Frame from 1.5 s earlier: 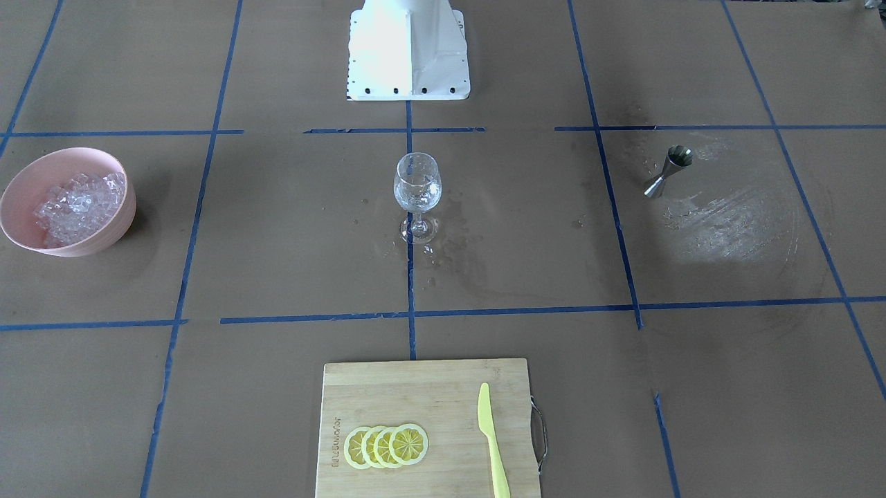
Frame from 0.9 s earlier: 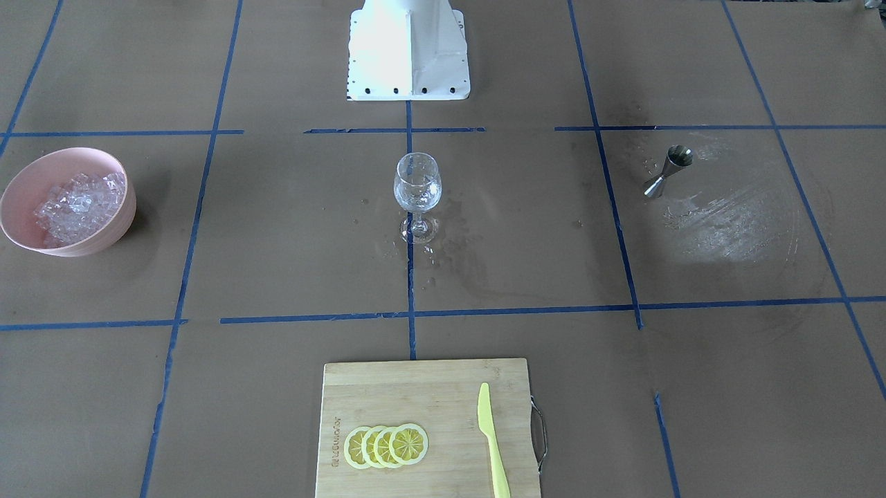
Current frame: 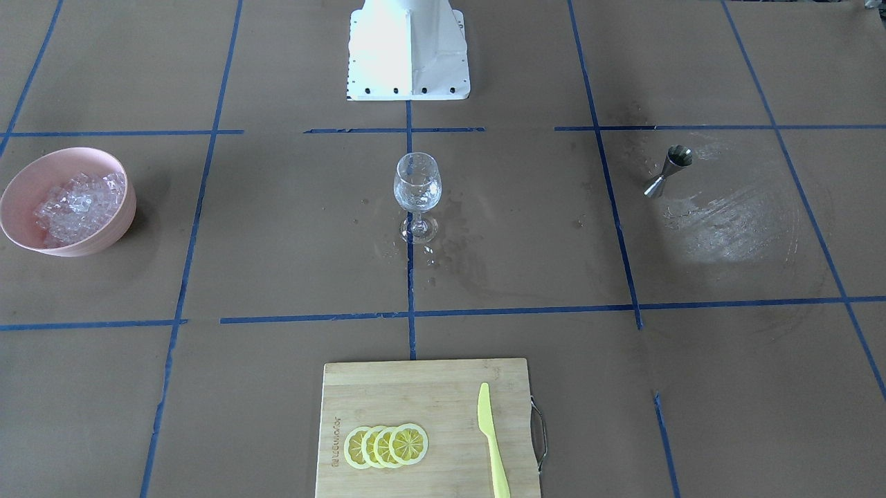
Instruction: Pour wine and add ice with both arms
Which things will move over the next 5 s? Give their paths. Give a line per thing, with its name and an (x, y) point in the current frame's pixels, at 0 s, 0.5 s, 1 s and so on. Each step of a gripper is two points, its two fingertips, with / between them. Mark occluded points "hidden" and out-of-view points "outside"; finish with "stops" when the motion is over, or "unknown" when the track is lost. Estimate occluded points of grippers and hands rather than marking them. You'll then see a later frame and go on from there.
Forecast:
robot's left gripper: outside outside/(854, 132) (836, 164)/(782, 139) (779, 165)/(732, 146) (736, 156)/(692, 141) (713, 148)/(670, 136) (698, 143)/(656, 132) (704, 150)/(660, 142) (698, 153)/(654, 146) (699, 165)/(656, 162) (700, 173)/(656, 171)

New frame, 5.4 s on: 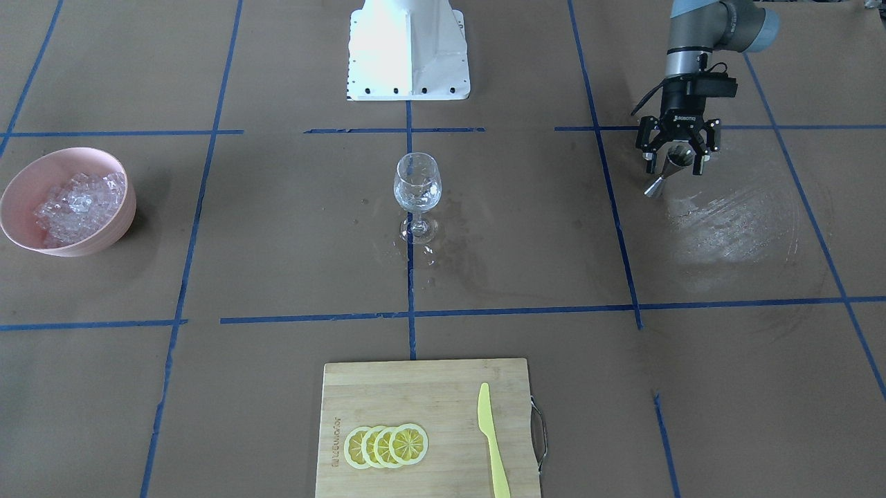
steel jigger: (669, 170) (669, 170) (670, 170) (671, 170) (661, 168) (612, 159) (563, 149) (514, 142) (469, 141) (467, 146) (466, 152)
robot's left gripper: (696, 176)/(652, 174) (692, 179)/(650, 177) (678, 182)/(650, 180) (668, 183)/(657, 183) (673, 183)/(662, 182) (654, 168)/(643, 166) (576, 156)/(564, 153) (511, 155)/(499, 151) (468, 154)/(456, 150) (474, 162)/(463, 159) (472, 164)/(463, 162)

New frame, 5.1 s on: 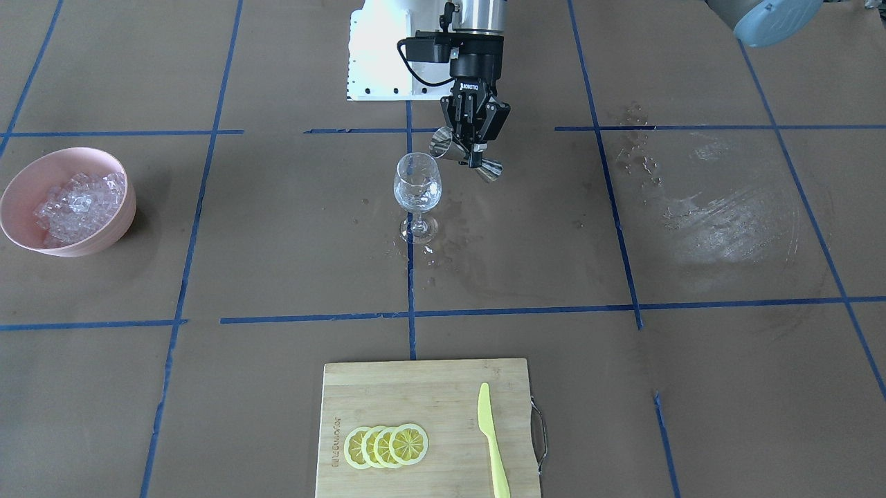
steel jigger: (465, 154) (463, 151) (461, 150) (458, 152) (470, 149) (488, 146) (528, 145) (592, 153) (662, 164) (723, 173) (713, 179)
robot's left gripper: (473, 165)/(465, 162) (468, 160)/(464, 158) (469, 157)/(467, 154) (464, 159)/(465, 156) (463, 161)/(464, 158) (486, 156)/(485, 154) (544, 153)/(539, 152) (604, 171)/(594, 170) (679, 188)/(667, 186) (729, 187)/(716, 185) (724, 195)/(713, 193)

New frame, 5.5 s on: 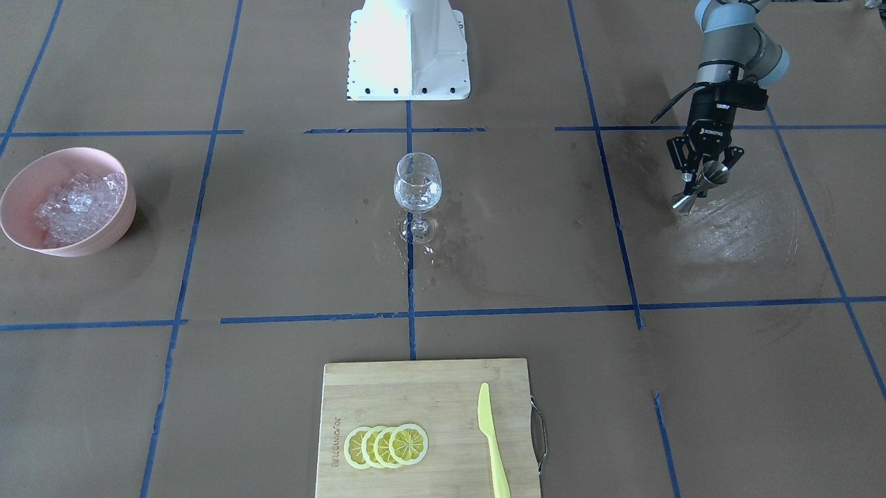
steel jigger: (702, 185) (687, 186) (677, 186) (674, 185) stops
robot's left gripper: (701, 198)/(690, 196) (686, 198)/(676, 195) (674, 198)/(663, 196) (671, 198)/(661, 196) (676, 198)/(654, 193) (684, 191)/(647, 181) (677, 169)/(638, 154) (700, 158)/(661, 143) (767, 155)/(725, 139) (839, 157)/(791, 137) outside/(844, 149)
robot's right gripper: outside outside outside outside outside outside outside outside outside (55, 169)/outside (95, 165)/(40, 170)

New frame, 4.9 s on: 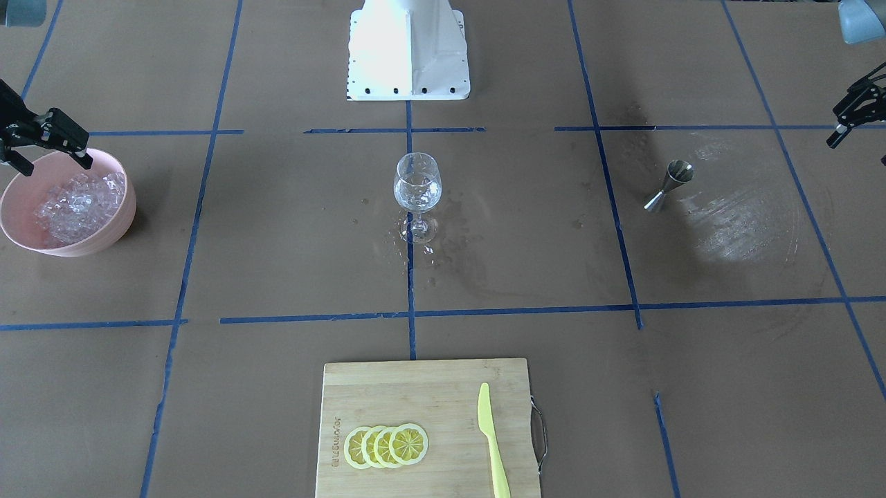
clear ice cube: (78, 201) (78, 201) (78, 201) (87, 192) (99, 182) (135, 169) (299, 141) (345, 144) (390, 146) (418, 157) (417, 182)
robot's left gripper: (881, 163)/(829, 145) outside/(856, 149) outside/(856, 143) outside/(857, 137) outside/(856, 136) outside/(855, 131) outside/(855, 130) outside/(854, 129) outside/(854, 126) outside/(852, 117) outside/(852, 116)
robot's right gripper: (89, 161)/(34, 167) (101, 185)/(49, 186) (99, 196)/(55, 196) (97, 202)/(64, 202) (99, 190)/(85, 191) (137, 162)/(125, 164) (312, 133)/(301, 134) (428, 115)/(417, 116) (431, 131)/(420, 131) (432, 150)/(420, 149) (439, 157)/(399, 155)

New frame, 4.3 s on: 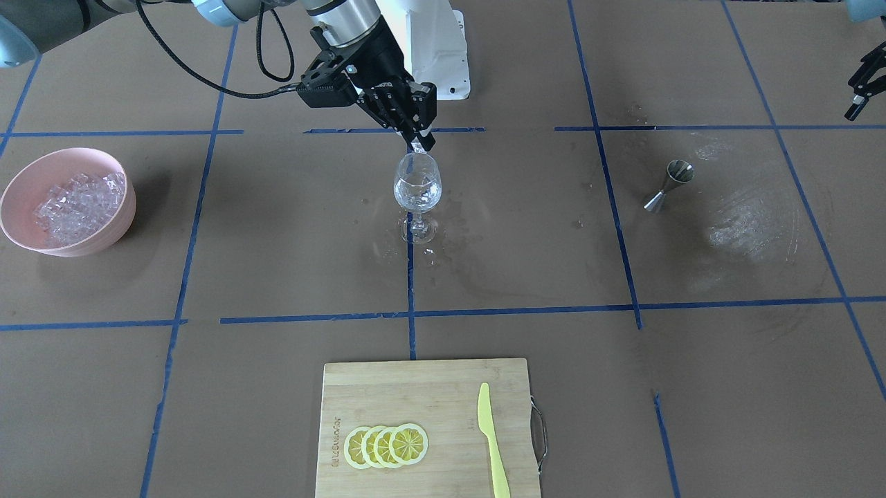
clear ice cube: (418, 148) (417, 173) (417, 195) stops
robot's left gripper: outside/(853, 120) outside/(852, 116) outside/(852, 118) outside/(864, 130) outside/(885, 171) outside outside outside outside outside outside
robot's right gripper: (431, 141)/(419, 141) (443, 157)/(412, 156) (386, 160)/(343, 156) (229, 179)/(186, 174) (44, 179)/outside outside outside outside outside outside outside

